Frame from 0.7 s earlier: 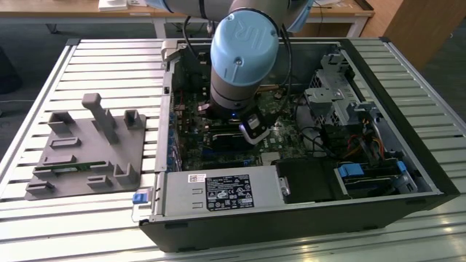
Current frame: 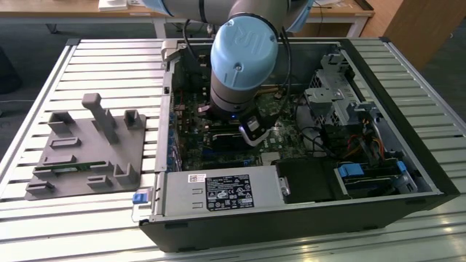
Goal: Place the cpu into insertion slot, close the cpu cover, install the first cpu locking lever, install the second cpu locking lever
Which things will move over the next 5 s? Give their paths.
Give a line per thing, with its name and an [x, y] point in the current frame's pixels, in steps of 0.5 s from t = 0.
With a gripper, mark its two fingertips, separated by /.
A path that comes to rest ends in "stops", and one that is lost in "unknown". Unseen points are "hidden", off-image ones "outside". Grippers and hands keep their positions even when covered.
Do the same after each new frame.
gripper: [224, 125]/[224, 125] [224, 125]/[224, 125] [224, 125]/[224, 125] [223, 125]/[223, 125] [223, 124]/[223, 124] [223, 124]/[222, 124] [223, 122]/[222, 122] [223, 117]/[222, 117] [223, 113]/[223, 113] [223, 110]/[223, 110] [223, 106]/[223, 106]

